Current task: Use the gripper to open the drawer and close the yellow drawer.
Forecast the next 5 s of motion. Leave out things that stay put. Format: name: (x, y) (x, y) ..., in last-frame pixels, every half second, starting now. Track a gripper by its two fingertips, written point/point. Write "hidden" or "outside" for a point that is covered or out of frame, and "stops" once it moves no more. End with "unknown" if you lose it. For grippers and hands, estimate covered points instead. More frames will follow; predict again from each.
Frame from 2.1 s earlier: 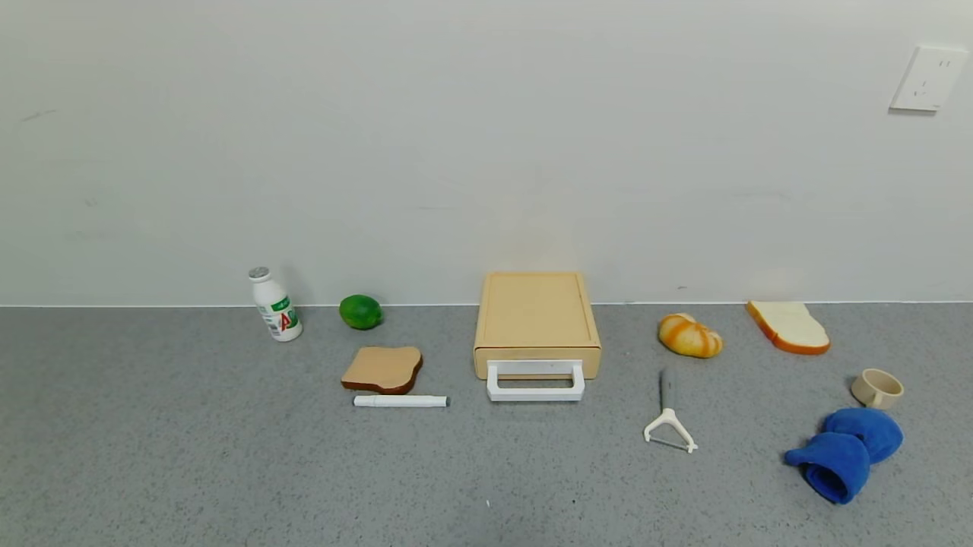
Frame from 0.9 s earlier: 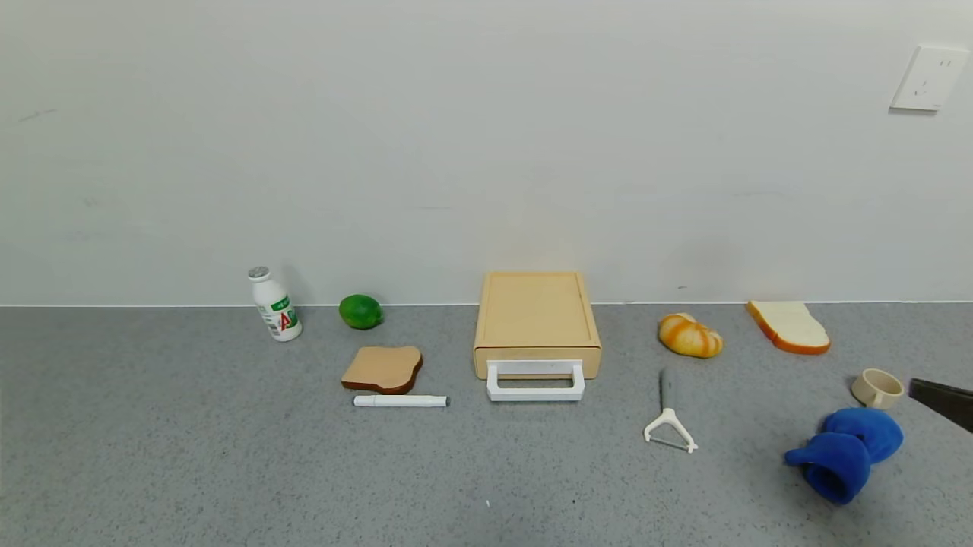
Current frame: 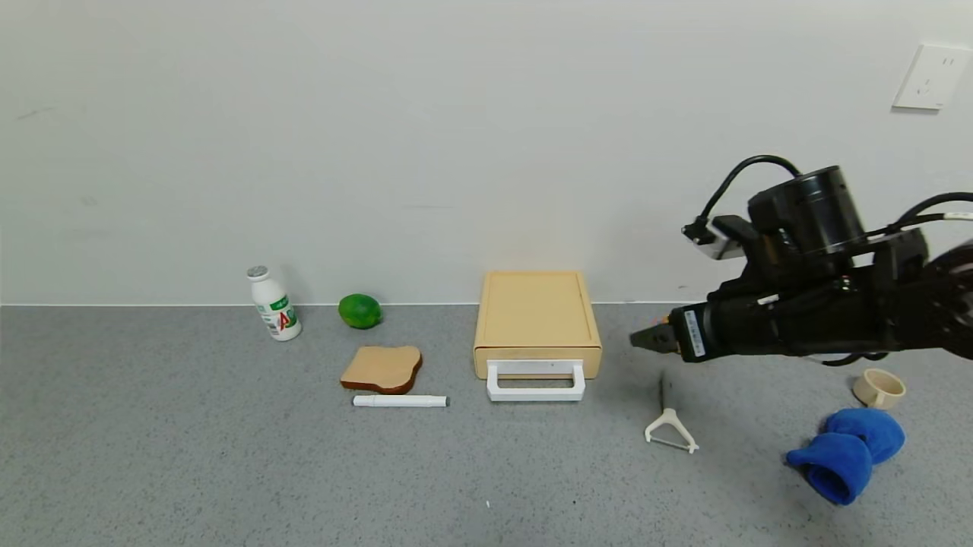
yellow drawer with white handle: (537, 331) (537, 331) (537, 331) (537, 331) (537, 331) (537, 331) (537, 331) (537, 334) (537, 348) (538, 362) (539, 378)
robot's right gripper: (642, 341)/(708, 327) (566, 353)/(627, 338) (523, 369)/(581, 351) (511, 388)/(568, 370) (503, 376)/(564, 366) (502, 379)/(563, 372) (508, 378)/(568, 371) (507, 385)/(566, 378) (507, 405)/(569, 396) (506, 437)/(572, 429) (503, 461)/(574, 452)

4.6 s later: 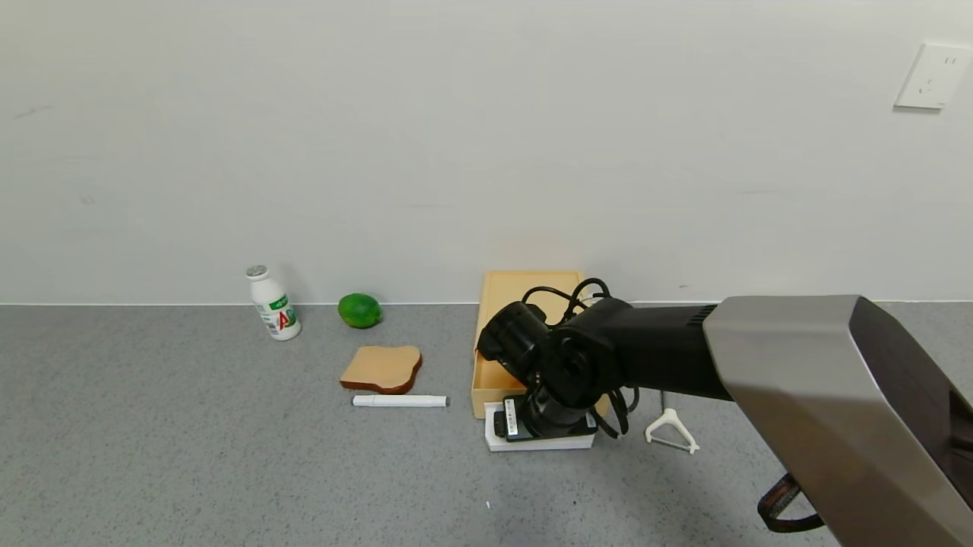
yellow drawer with white handle: (538, 365) (539, 382) (539, 398) (538, 411) stops
robot's right gripper: (505, 443)/(573, 434) (503, 466)/(575, 457) (502, 488)/(577, 479) (498, 501)/(576, 491) (503, 499)/(582, 489) (504, 468)/(590, 455) (567, 378)/(648, 370) (657, 305)/(724, 320) (676, 280)/(730, 300) (676, 288)/(730, 307) (623, 329)/(697, 342)

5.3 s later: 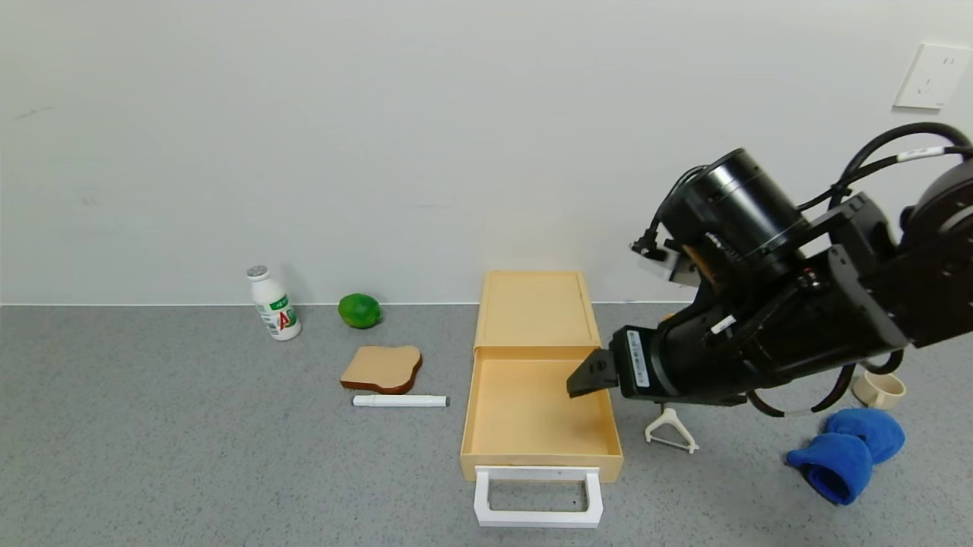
yellow drawer with white handle: (540, 418) (540, 418) (540, 418) (540, 418) (540, 418) (540, 417) (540, 417) (540, 415) (540, 408) (541, 402) (541, 393)
robot's right gripper: (571, 395)/(657, 400) (524, 488)/(616, 480) (509, 544)/(602, 530) outside outside outside outside outside/(581, 542) (497, 538)/(579, 530) (501, 519)/(582, 512) (501, 500)/(579, 494)

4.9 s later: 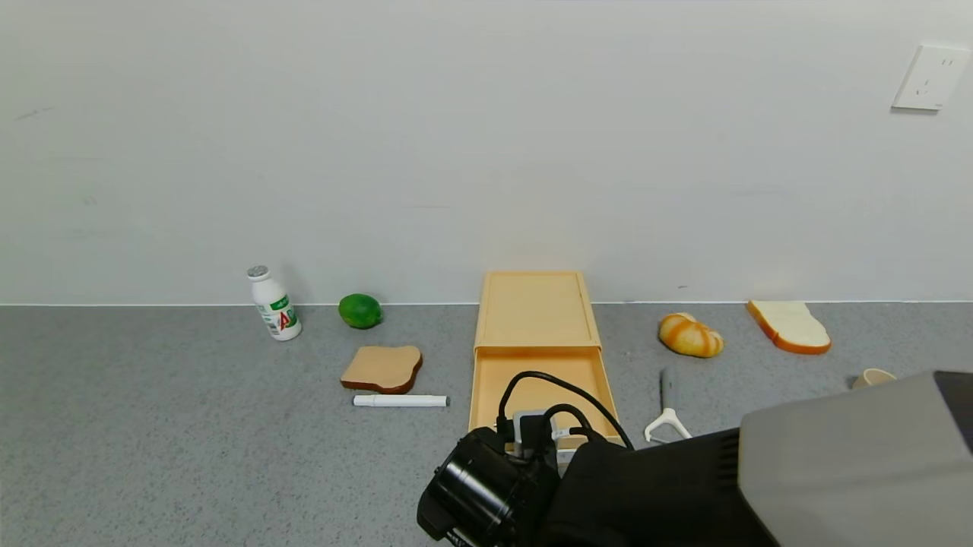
yellow drawer with white handle: (541, 397) (540, 384) (539, 372) (538, 357) (537, 340) (537, 333) stops
robot's right gripper: (499, 506)/(578, 500) (504, 491)/(581, 486) (498, 470)/(573, 467) (497, 446)/(568, 443) (495, 420)/(562, 417) (496, 398)/(559, 395) (499, 396)/(562, 393) (510, 388)/(577, 373) (596, 350)/(663, 323) (742, 354)/(817, 326) (955, 392)/outside

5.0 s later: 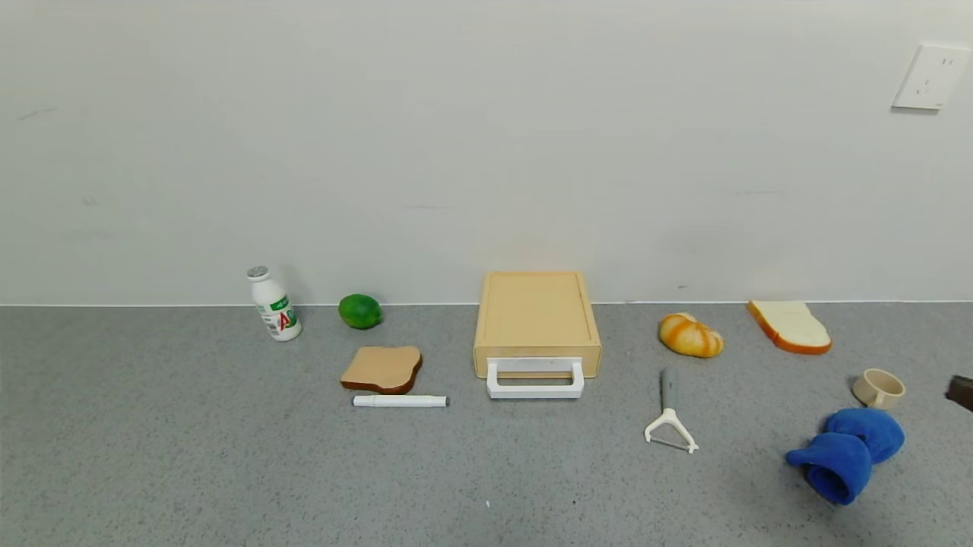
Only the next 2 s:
robot's right gripper: (955, 392)/outside outside outside outside outside

